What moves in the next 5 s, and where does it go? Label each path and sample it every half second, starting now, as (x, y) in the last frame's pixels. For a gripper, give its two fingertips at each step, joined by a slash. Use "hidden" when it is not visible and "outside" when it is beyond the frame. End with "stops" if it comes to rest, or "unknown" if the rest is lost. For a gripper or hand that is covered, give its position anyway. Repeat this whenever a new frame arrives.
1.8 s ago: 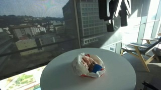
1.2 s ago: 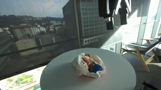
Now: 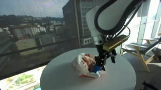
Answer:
pink cloth: (89, 63) (89, 63) (89, 63) (89, 63) (89, 63) (89, 64) (89, 64) (89, 63) (90, 63) (91, 61) (94, 57)
gripper: (113, 63)/(104, 70) (107, 63)/(98, 69) (106, 63)/(98, 68) (100, 61)/(92, 65) (95, 62)/(87, 65) (92, 60)/(87, 65) (93, 64)/(89, 69) (94, 64)/(92, 66) (95, 62)/(93, 64) (95, 53)/(93, 54) (97, 43)/(94, 44)

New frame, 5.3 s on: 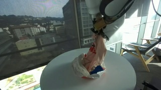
pink cloth: (97, 53) (107, 45) (116, 40) (114, 49) (112, 59) (112, 62) stops
gripper: (102, 33)/(99, 34) (113, 16)/(109, 18) (112, 22)/(109, 23) (113, 42)/(110, 43) (113, 51)/(110, 51) (115, 52)/(110, 52) (117, 52)/(108, 52) (109, 47)/(100, 49) (95, 54)/(87, 56) (91, 62)/(83, 65) (89, 67)/(82, 69)

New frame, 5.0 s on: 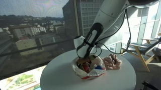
red and green plush toy: (87, 69) (87, 69) (87, 66) (92, 58) (100, 47) (103, 48) (105, 49) (103, 52) (99, 55) stops
gripper: (89, 67)/(82, 69) (87, 68)/(84, 69) (88, 64)/(87, 65) (95, 56)/(95, 57) (104, 45)/(103, 46) (110, 45)/(109, 45) (110, 48)/(109, 48) (107, 47)/(102, 47) (96, 48)/(89, 48) (89, 55)/(80, 56) (94, 63)/(84, 66)

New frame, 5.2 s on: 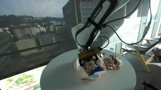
gold ball: (91, 71) (91, 71) (91, 71) (91, 70) (92, 66) (93, 63) (98, 58) (108, 57) (114, 59) (119, 60) (120, 60)
gripper: (96, 65)/(86, 69) (96, 66)/(88, 70) (92, 66)/(86, 70) (91, 69)/(86, 75) (89, 72)/(86, 75) (89, 65)/(86, 68) (97, 56)/(94, 59) (109, 54)/(105, 56) (114, 53)/(108, 55) (105, 57)/(97, 58) (97, 66)/(88, 68)

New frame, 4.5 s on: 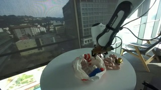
red ball: (102, 70) (102, 70) (102, 70) (102, 69) (102, 69) (103, 68) (103, 68) (103, 68) (103, 68) (103, 67) (103, 66)
gripper: (104, 57)/(96, 59) (97, 66)/(88, 69) (101, 69)/(92, 72) (102, 71)/(94, 74) (98, 71)/(95, 72) (99, 70)/(95, 72) (102, 69)/(93, 72) (102, 71)/(93, 73) (99, 71)/(94, 72) (96, 70)/(96, 70) (99, 66)/(97, 67)

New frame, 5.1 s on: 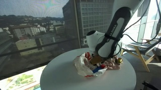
red ball: (103, 66) (103, 66) (103, 66) (103, 66) (102, 66) (102, 66) (100, 66) (104, 63) (109, 60) (114, 58) (123, 73)
gripper: (100, 66)/(98, 67) (106, 66)/(99, 68) (108, 64)/(99, 66) (106, 63)/(98, 65) (104, 63)/(96, 65) (104, 64)/(97, 66) (102, 66)/(98, 67) (103, 60)/(99, 61) (108, 55)/(104, 56) (115, 55)/(110, 56) (115, 54)/(107, 56)

